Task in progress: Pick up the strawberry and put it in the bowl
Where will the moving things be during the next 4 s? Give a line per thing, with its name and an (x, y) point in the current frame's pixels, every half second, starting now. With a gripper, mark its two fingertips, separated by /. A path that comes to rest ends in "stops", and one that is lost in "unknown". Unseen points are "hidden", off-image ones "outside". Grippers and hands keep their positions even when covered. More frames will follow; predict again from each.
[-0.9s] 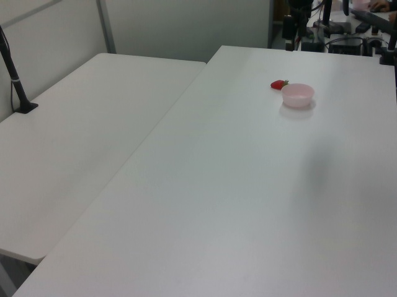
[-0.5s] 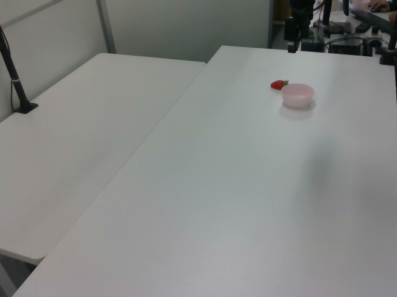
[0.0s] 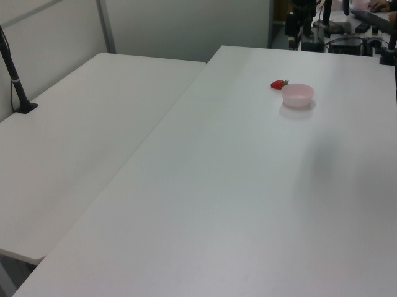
red strawberry: (279, 85) (279, 85) (279, 85) (279, 85) (279, 85) (278, 78) (292, 77) (296, 92) (295, 96)
gripper: (306, 35)/(293, 47) (301, 42)/(285, 51) (294, 62)/(278, 70) (291, 73)/(276, 80) (283, 82)/(272, 88) (279, 79)/(272, 83) (293, 71)/(288, 76) (303, 81)/(296, 89) (290, 68)/(279, 79)

